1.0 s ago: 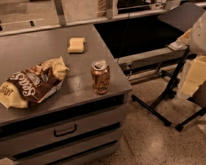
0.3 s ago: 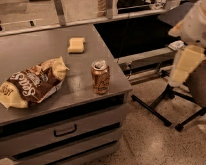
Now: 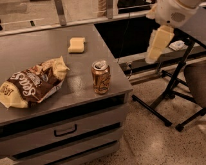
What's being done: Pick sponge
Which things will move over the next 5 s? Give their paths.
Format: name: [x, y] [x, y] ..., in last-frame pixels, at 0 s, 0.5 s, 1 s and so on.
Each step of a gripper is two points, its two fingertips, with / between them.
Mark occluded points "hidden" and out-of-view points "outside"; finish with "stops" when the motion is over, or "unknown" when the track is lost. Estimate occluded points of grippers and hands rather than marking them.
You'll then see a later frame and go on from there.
robot gripper: [150, 62]/[147, 16] [116, 46]/[118, 8] [98, 48]/[105, 20] [93, 48]/[101, 20] [84, 48]/[93, 21] [74, 50]/[86, 25] [72, 53]/[86, 28] [73, 56]/[88, 32] [72, 57]/[87, 34] [76, 54]/[82, 41] [77, 53]/[80, 44]

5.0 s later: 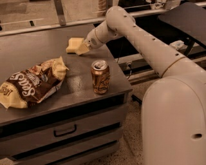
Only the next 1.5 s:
yellow sponge: [75, 45] [75, 45] [75, 41] [75, 36]
robot gripper: [77, 53]/[80, 44] [78, 52]/[80, 44] [78, 48]/[80, 41] [78, 44]/[80, 36]

